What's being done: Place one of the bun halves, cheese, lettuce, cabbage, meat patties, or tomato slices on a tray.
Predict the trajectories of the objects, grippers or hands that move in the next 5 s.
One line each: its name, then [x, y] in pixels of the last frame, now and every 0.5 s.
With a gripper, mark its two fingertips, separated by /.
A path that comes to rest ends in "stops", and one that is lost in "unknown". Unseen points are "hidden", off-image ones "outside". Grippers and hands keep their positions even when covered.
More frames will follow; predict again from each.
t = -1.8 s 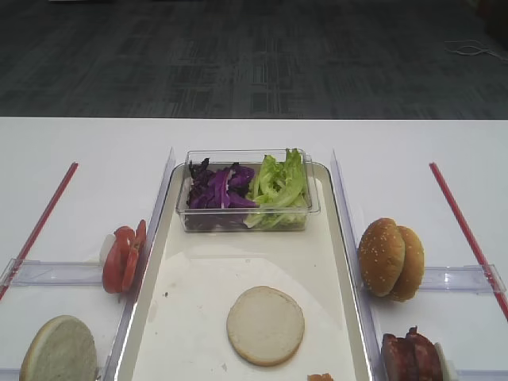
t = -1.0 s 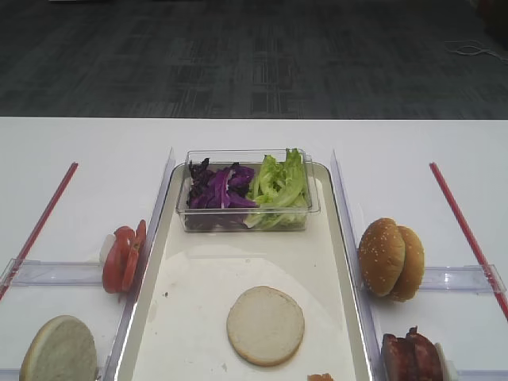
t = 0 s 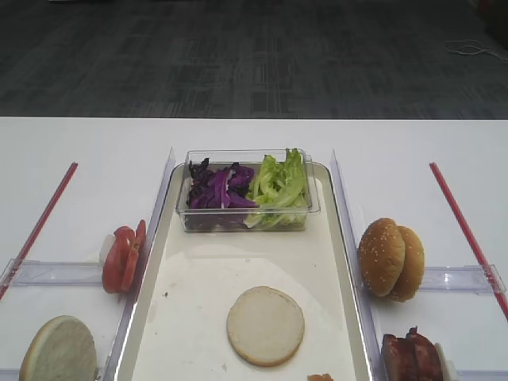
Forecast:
robot's left gripper: outside outside outside outside outside outside outside outside outside/[12, 208] [33, 191]/[69, 192] [115, 184]/[149, 187]

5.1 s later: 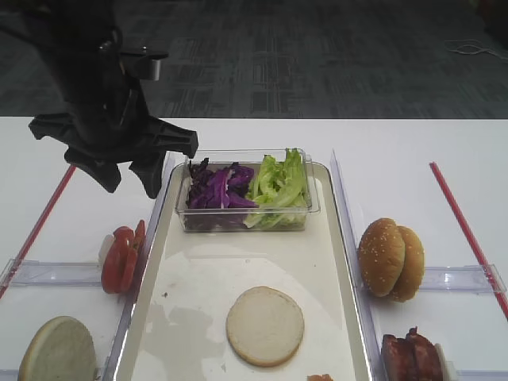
robot's left gripper: [119, 185]/[153, 188] [126, 210]/[158, 212] [129, 230]/[157, 231] [129, 238]/[156, 240] [129, 246]/[156, 249] [128, 244]/[155, 246] [130, 243]/[153, 246] [128, 246]/[148, 249] [132, 247]/[143, 249] stops

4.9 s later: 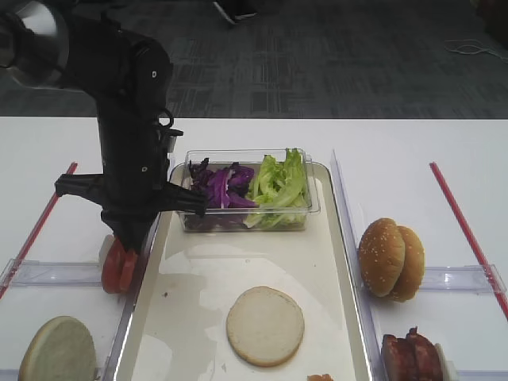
red tomato slice: [130, 256] [131, 254] [135, 231] [140, 206] [160, 215] [191, 240] [223, 265] [244, 281] [259, 291] [268, 304] [266, 308]
robot's left gripper: [133, 246]/[141, 247] [134, 246]/[139, 247] [138, 220]/[142, 220] [135, 188]/[139, 188] [127, 205]/[131, 205] [157, 245]/[161, 245] [207, 273]/[211, 272] [226, 261]/[228, 259] [248, 283]/[250, 281] [259, 296]/[261, 295] [257, 301]/[259, 299]

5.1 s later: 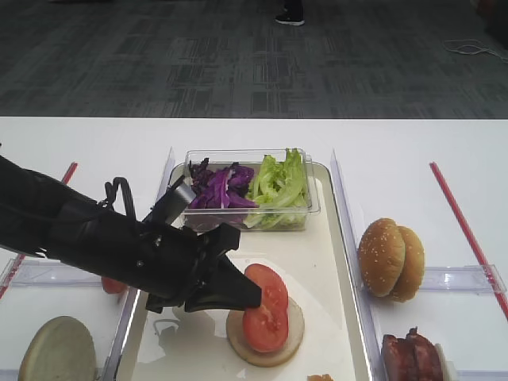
red tomato slice: [265, 308] [266, 322] [263, 325] [264, 327] [264, 327] [260, 328] stops
pale round bun half: [265, 326] [272, 332] stops
robot's left gripper: [255, 301]/[257, 299] [255, 316]/[257, 315] [252, 320]/[263, 312] [251, 324]/[270, 308] [251, 322]/[270, 306] [238, 324]/[261, 311] [216, 290]/[242, 281] [186, 265]/[214, 260] [147, 226]/[176, 226] [140, 225]/[169, 226] [94, 211]/[123, 211]

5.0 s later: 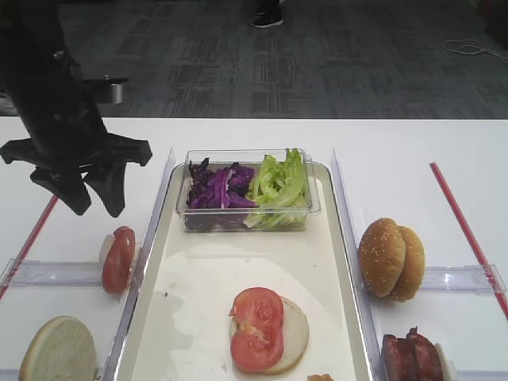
robot's left gripper: [89, 210]/[118, 210] [28, 200]/[58, 198] outside/[27, 195] outside/[14, 200] outside outside outside outside outside outside outside

